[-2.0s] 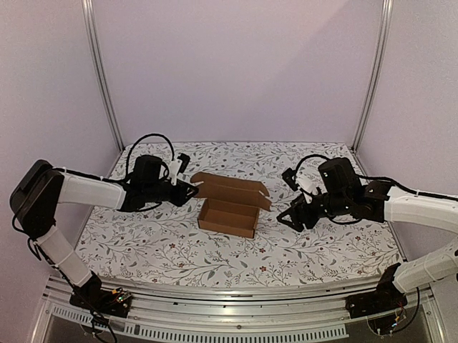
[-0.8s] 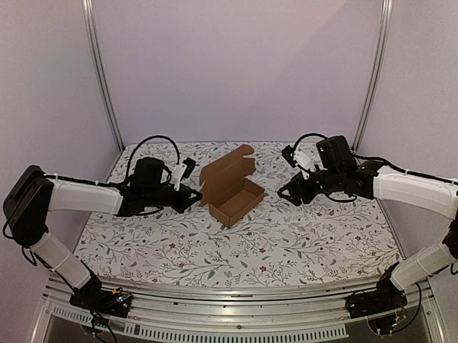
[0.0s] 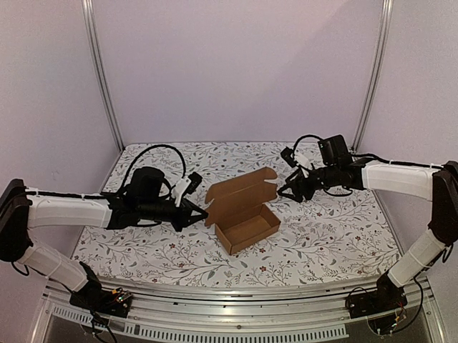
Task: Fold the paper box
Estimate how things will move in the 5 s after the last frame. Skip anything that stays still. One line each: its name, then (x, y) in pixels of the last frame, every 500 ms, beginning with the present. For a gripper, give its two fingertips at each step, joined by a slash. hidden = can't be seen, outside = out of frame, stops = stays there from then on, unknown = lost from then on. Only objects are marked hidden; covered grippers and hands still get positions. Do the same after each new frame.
brown cardboard box: (243, 212) (243, 213) (243, 213) (243, 212) (241, 209) (243, 214) (246, 219) (249, 225) (252, 227) (256, 228) (260, 228)
robot's left gripper: (207, 215)/(207, 215) (208, 218)/(208, 218) (208, 219)/(208, 219) (208, 219)/(208, 219) (204, 209)/(204, 210) (209, 209)/(209, 209) (214, 217)/(214, 217) (220, 228)/(221, 228) (223, 230)/(224, 230) (225, 234)/(226, 234) (227, 235)/(228, 235)
robot's right gripper: (279, 192)/(286, 182) (276, 194)/(282, 186) (274, 188)/(277, 182) (274, 186)/(274, 186) (273, 197)/(273, 197) (271, 204)/(271, 204) (273, 211)/(273, 211) (277, 220)/(277, 220) (281, 224)/(281, 224) (284, 229)/(286, 227) (289, 227)/(300, 220)

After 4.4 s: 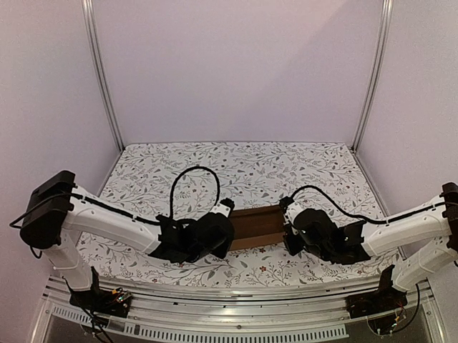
brown cardboard box: (255, 228) (259, 228) (263, 228) (264, 228) (262, 224) (262, 224) (264, 224) (266, 224) (267, 226) (268, 228) (271, 230)
robot's left gripper: (224, 233)/(225, 233) (227, 235)/(227, 235) (230, 236)/(230, 237) (231, 237)/(231, 237) (225, 240)/(231, 245) (221, 244)/(233, 254) (221, 240)/(234, 252) (205, 211)/(220, 219) (211, 210)/(222, 212) (231, 223)/(239, 224) (236, 230)/(243, 230)
robot's right gripper: (284, 228)/(285, 227) (286, 227)/(298, 220) (284, 190)/(292, 185) (262, 186)/(262, 186) (258, 201)/(258, 201) (258, 207)/(258, 207) (257, 212)/(257, 212) (260, 211)/(260, 211) (266, 212)/(266, 212) stops

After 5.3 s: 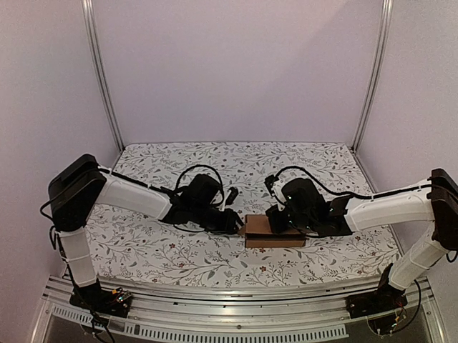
brown cardboard box: (275, 231) (277, 232) (277, 232) (277, 232) (277, 232) (276, 231) (279, 230) (282, 230) stops
robot's left gripper: (238, 229)/(245, 229) (238, 228)/(245, 228) (236, 231)/(243, 232) (235, 231)/(242, 232) (237, 228)/(244, 228) (242, 227)/(249, 228) (242, 231)/(248, 232) (237, 234)/(243, 234) (238, 216)/(244, 217) (252, 195)/(259, 196) (257, 213)/(263, 216)
robot's right gripper: (267, 213)/(267, 213) (278, 204)/(282, 202) (321, 214)/(326, 212) (321, 230)/(326, 230) (310, 230)/(316, 231) (303, 233)/(309, 234) (303, 234)/(308, 234) (310, 233)/(315, 233) stops

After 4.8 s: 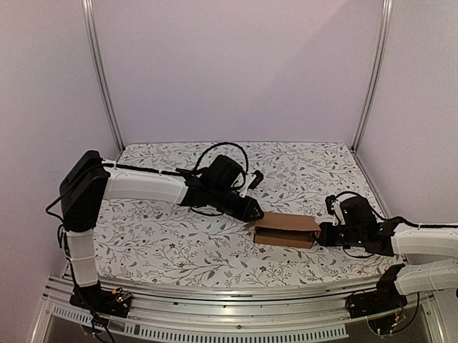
robot's left gripper: (256, 214)/(262, 216) (258, 214)/(263, 216) (258, 214)/(264, 216) (257, 214)/(262, 216) (256, 214)/(262, 216) (256, 214)/(262, 216) (252, 214)/(260, 217) (235, 209)/(245, 212) (241, 226)/(250, 228) (251, 234)/(260, 236) (254, 235)/(263, 236)
robot's right gripper: (312, 233)/(317, 233) (314, 231)/(321, 231) (316, 227)/(322, 227) (314, 230)/(319, 230) (325, 198)/(330, 198) (300, 214)/(302, 214) (301, 223)/(302, 223) stops

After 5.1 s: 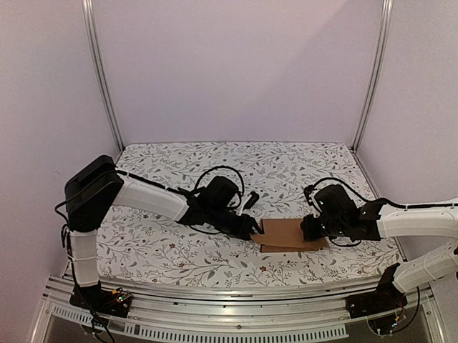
brown cardboard box: (290, 235) (288, 238) (287, 240) (286, 241) (288, 241) (287, 241) (273, 238) (260, 237) (250, 237) (249, 236) (254, 239)
robot's left gripper: (254, 235)/(262, 236) (234, 230)/(244, 233) (253, 218)/(262, 221) (254, 230)/(263, 233) (254, 230)/(263, 233) (252, 230)/(261, 233) (241, 231)/(250, 234) (215, 228)/(224, 231) (209, 225)/(220, 226) (209, 232)/(221, 233) (210, 230)/(230, 229)
robot's right gripper: (301, 226)/(301, 226) (303, 231)/(303, 231) (298, 231)/(298, 231) (301, 227)/(301, 227) (314, 225)/(323, 223) (315, 236)/(324, 236) (300, 234)/(304, 234) (279, 231)/(282, 232) (276, 225)/(284, 225) (275, 225)/(279, 225) (279, 223)/(279, 223)

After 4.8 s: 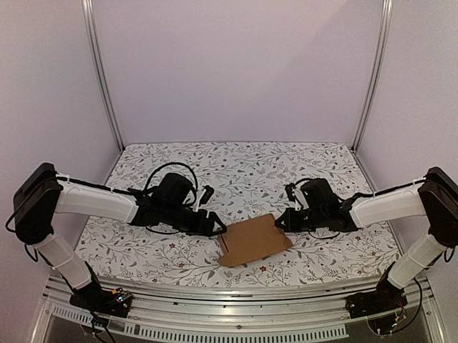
brown cardboard box: (254, 240) (255, 238) (256, 237) (258, 236) (257, 236) (249, 230) (242, 229) (239, 231) (238, 239) (239, 247) (238, 248)
robot's left gripper: (211, 229)/(226, 229) (212, 235)/(231, 231) (223, 241)/(237, 229) (229, 236)/(238, 226) (230, 235)/(236, 227) (219, 227)/(222, 217) (215, 226)/(213, 215) (212, 228)/(209, 216) (215, 232)/(209, 222) (217, 236)/(210, 227) (217, 236)/(211, 228)
robot's right gripper: (277, 223)/(277, 223) (280, 223)/(280, 223) (281, 224)/(281, 224) (282, 224)/(282, 224) (282, 225)/(287, 226) (286, 215)/(304, 211) (290, 213)/(303, 182) (300, 245)/(300, 199) (289, 256)/(284, 225) (277, 255)/(270, 237) (276, 249)/(272, 238)

